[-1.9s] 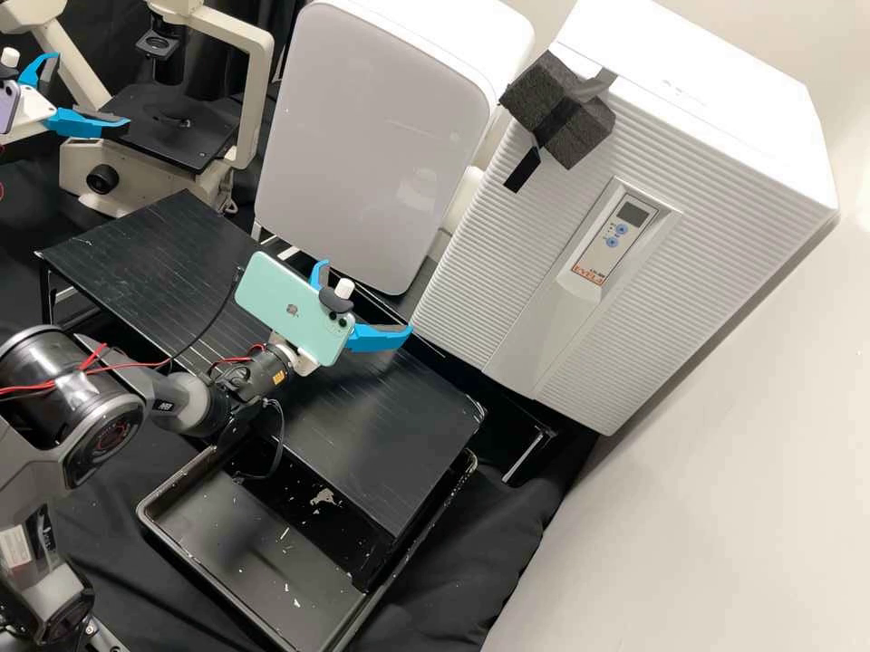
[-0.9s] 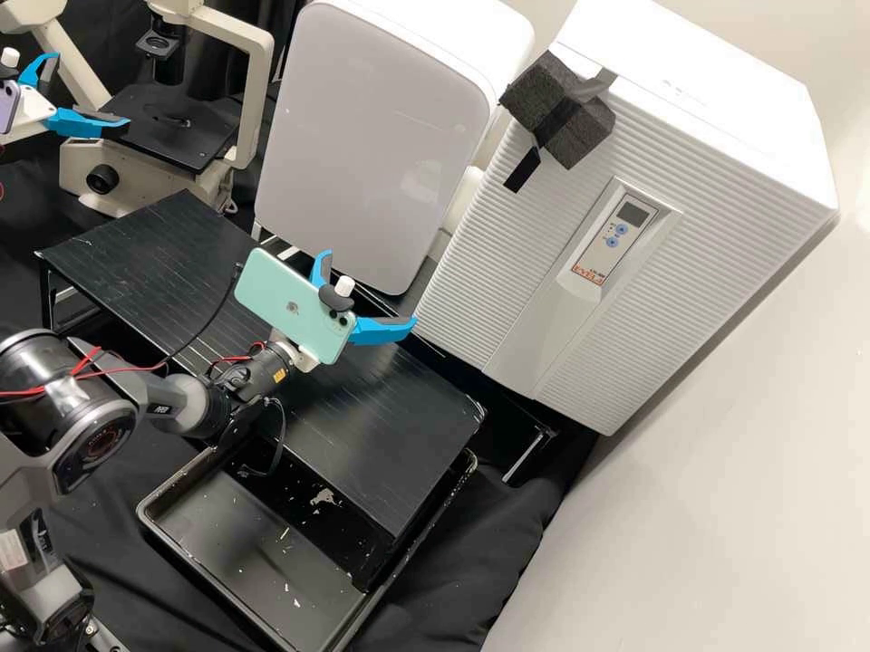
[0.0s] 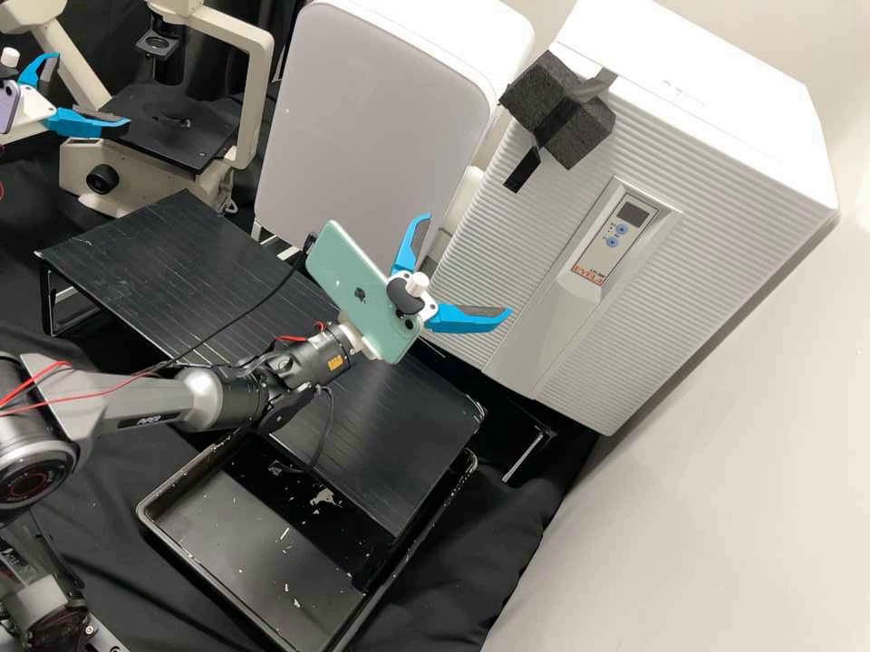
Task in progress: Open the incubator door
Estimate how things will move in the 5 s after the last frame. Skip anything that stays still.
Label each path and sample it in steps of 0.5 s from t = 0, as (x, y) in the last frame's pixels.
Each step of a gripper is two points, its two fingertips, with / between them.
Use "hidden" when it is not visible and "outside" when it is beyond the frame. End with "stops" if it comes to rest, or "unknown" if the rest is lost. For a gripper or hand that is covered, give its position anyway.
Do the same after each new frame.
white ribbed incubator door: (598, 257) (598, 257) (598, 257) (598, 257) (598, 257) (598, 257) (598, 257) (598, 258) (600, 267) (601, 273) (602, 277)
right gripper: (430, 215)/(511, 310) (444, 198)/(525, 293) (458, 182)/(538, 276) (466, 187)/(542, 281) (472, 196)/(537, 270) (471, 197)/(531, 263) (471, 199)/(525, 256) (469, 205)/(517, 254) (464, 230)/(501, 273) (462, 248)/(490, 285) (464, 255)/(488, 289)

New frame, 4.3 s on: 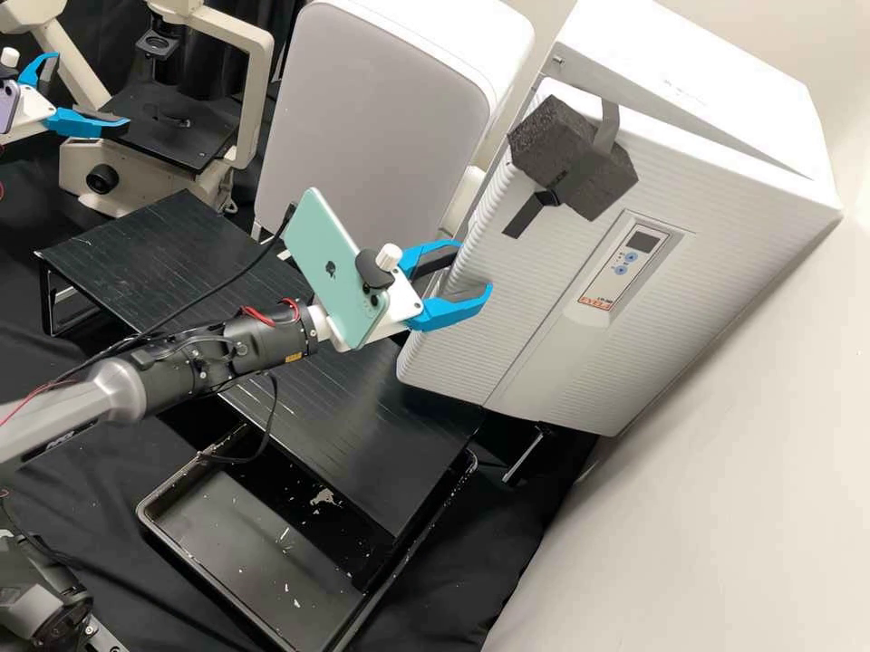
white ribbed incubator door: (601, 272) (602, 276) (605, 284) (613, 300) (632, 328) (630, 326) (609, 295) (603, 280) (602, 276) (602, 278) (611, 299)
right gripper: (461, 244)/(491, 284) (463, 252)/(489, 288) (470, 264)/(496, 303) (487, 291)/(511, 345) (525, 361)/(529, 454) (546, 370)/(531, 494) (544, 312)/(531, 460) (472, 201)/(513, 333) (459, 164)/(520, 262) (484, 212)/(537, 303) (492, 281)/(525, 393)

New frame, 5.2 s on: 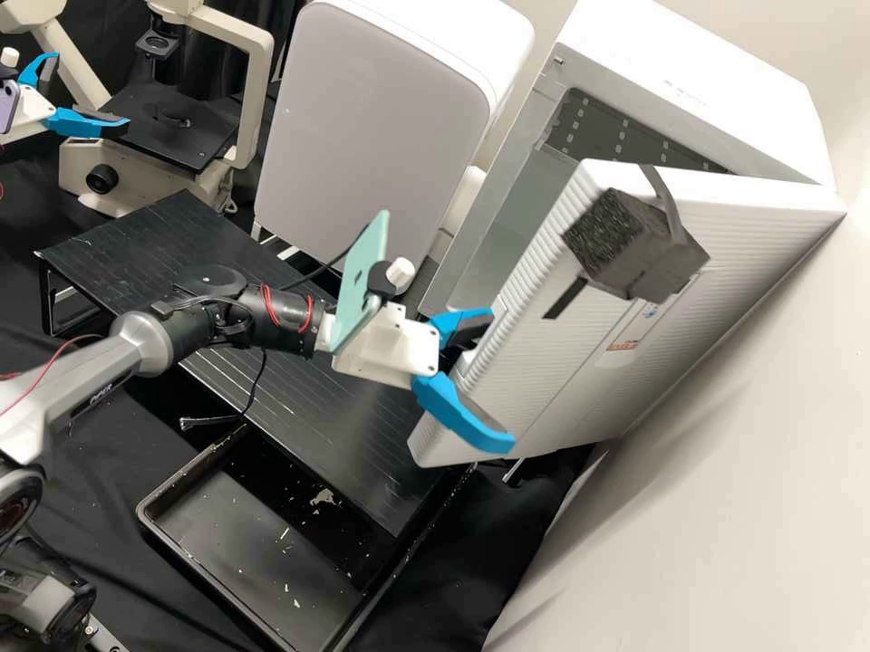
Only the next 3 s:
white ribbed incubator door: (617, 311) (638, 337) (639, 339) stops
right gripper: (495, 314)/(514, 440) (523, 370)/(522, 484) (523, 377)/(519, 491) (477, 326)/(490, 461) (479, 315)/(501, 436) (495, 317)/(523, 413) (508, 318)/(541, 395)

